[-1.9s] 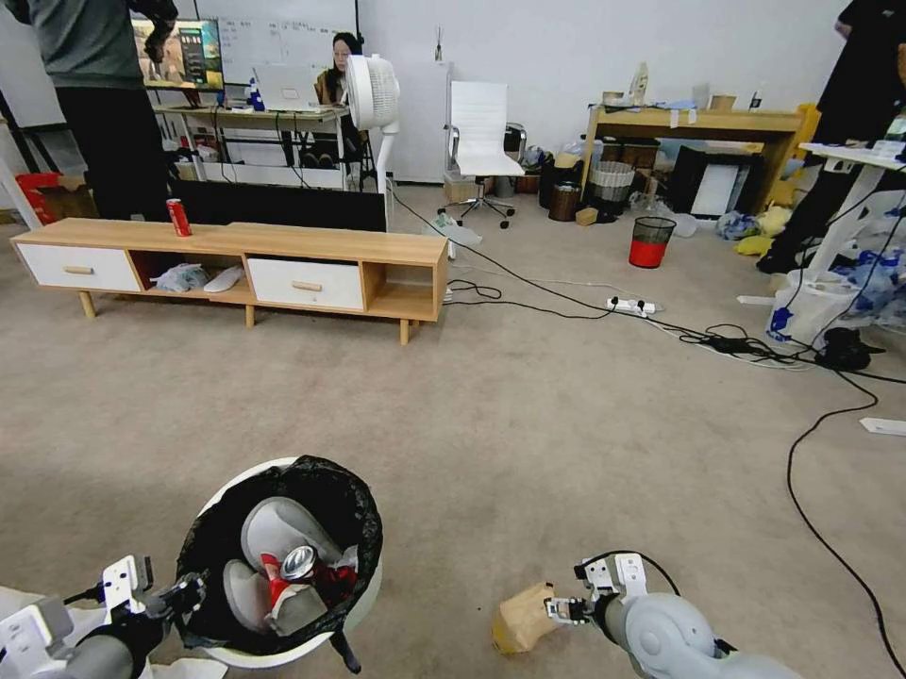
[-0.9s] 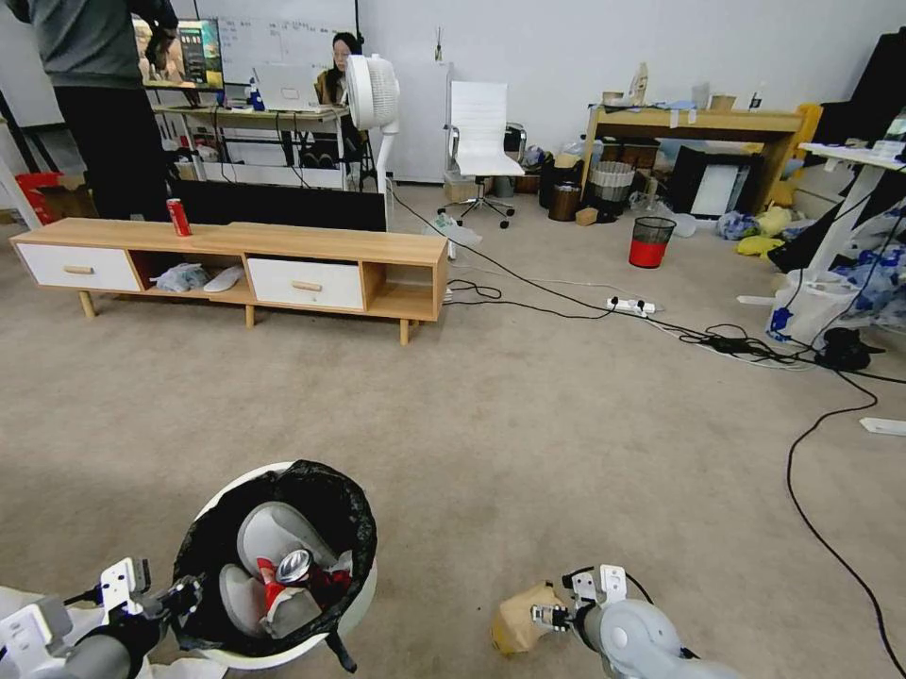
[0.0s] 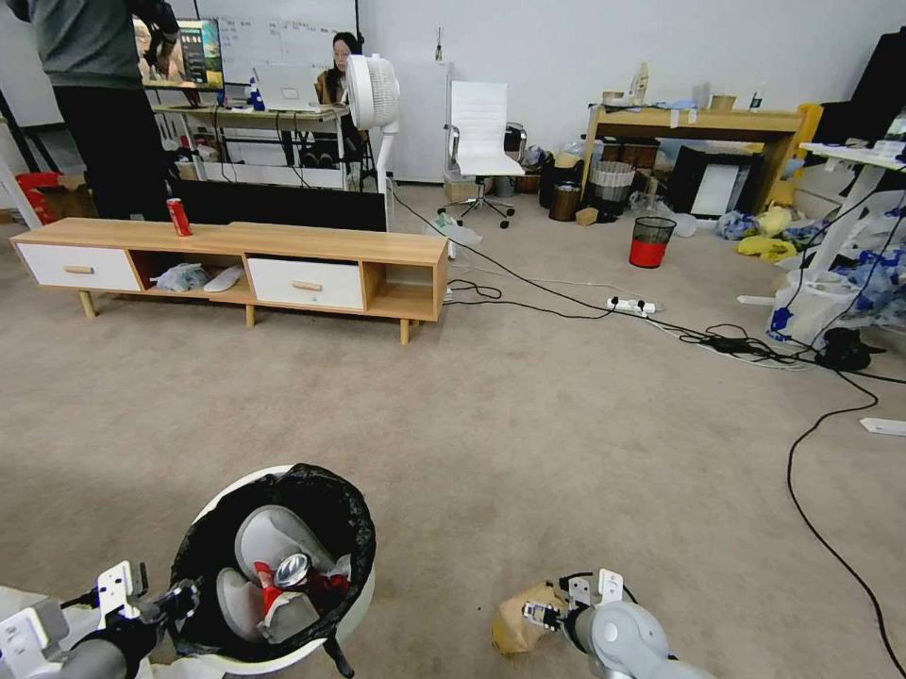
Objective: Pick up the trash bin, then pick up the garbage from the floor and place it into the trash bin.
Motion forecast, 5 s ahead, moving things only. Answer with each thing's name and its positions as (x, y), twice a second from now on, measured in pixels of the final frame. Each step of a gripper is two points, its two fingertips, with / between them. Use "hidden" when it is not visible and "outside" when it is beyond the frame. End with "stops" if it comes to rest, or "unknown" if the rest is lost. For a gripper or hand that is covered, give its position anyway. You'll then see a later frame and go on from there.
white trash bin with black liner: (273, 570) (272, 572) (269, 574) (275, 574) (281, 574) (288, 572) (296, 559) (304, 547) (307, 542) stops
brown paper bag: (527, 618) (525, 614) (524, 611) (526, 568) (528, 524) (511, 488) (421, 479) (331, 470) (317, 506) (328, 521) (334, 530)
robot's left gripper: (205, 575)/(205, 575) (203, 576)/(204, 576) (200, 580)/(201, 580) (199, 581)/(200, 580) (209, 579)/(210, 579) (225, 568)/(226, 568) (238, 548)/(238, 547) (238, 540)/(239, 539) stops
robot's right gripper: (568, 627)/(524, 610) (559, 619)/(518, 599) (542, 616)/(517, 604) (534, 603)/(533, 603) (566, 569)/(565, 569) (517, 466)/(516, 466) (401, 406)/(400, 406) (331, 463)/(330, 463) (336, 514)/(336, 514) (348, 520)/(348, 521) (358, 504)/(339, 518)

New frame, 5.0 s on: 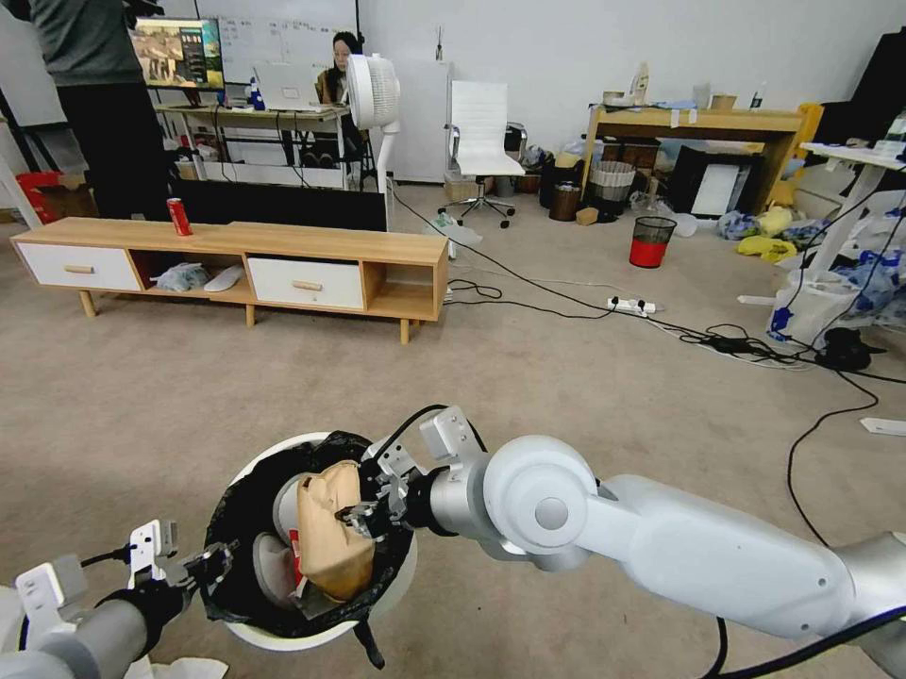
white trash bin with black liner: (310, 542) (307, 543) (305, 544) (296, 546) (282, 549) (286, 553) (296, 555) (305, 558) (312, 558) stops
brown paper bag: (334, 530) (337, 537) (341, 543) (336, 539) (324, 541) (329, 544) (338, 548) (348, 551) (354, 551) stops
robot's left gripper: (242, 539)/(243, 538) (240, 539)/(241, 539) (236, 541)/(237, 540) (228, 544)/(229, 543) (207, 550)/(208, 550) (216, 560)/(216, 559) (231, 565)/(232, 564) (236, 557)/(237, 556) (246, 552)/(247, 552) stops
robot's right gripper: (358, 504)/(339, 518) (367, 485)/(316, 520) (331, 481)/(282, 513) (372, 422)/(321, 447) (625, 240)/(569, 232) outside/(828, 215) outside/(884, 315) outside/(839, 372) (853, 429)/(747, 424) (834, 443)/(730, 439) (838, 446)/(733, 443)

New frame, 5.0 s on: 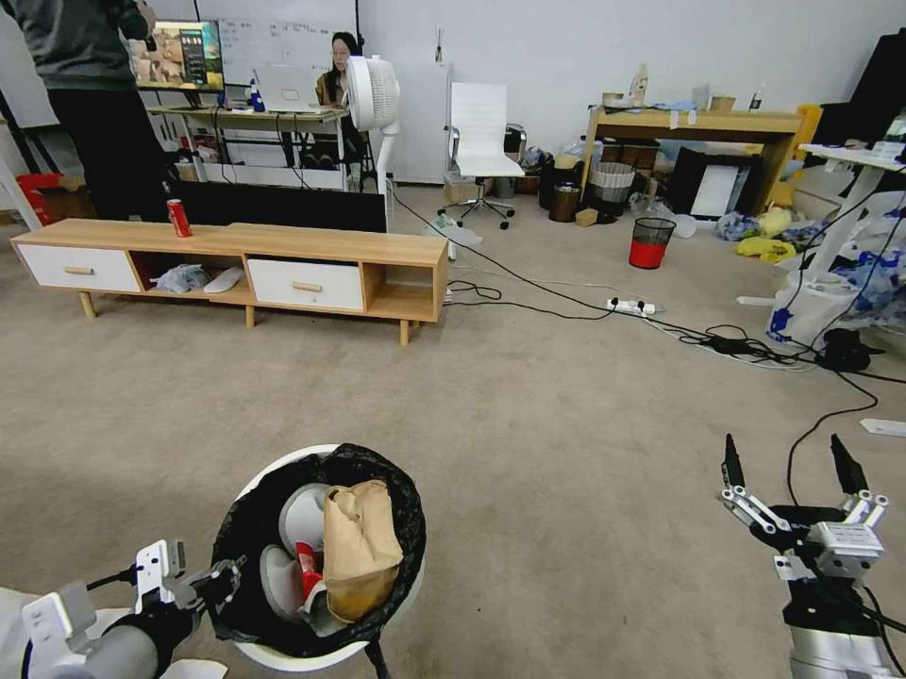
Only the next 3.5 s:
robot's right gripper: (838, 446)/(733, 443) (842, 446)/(737, 443) (845, 447)/(741, 442) (847, 445)/(743, 439) stops

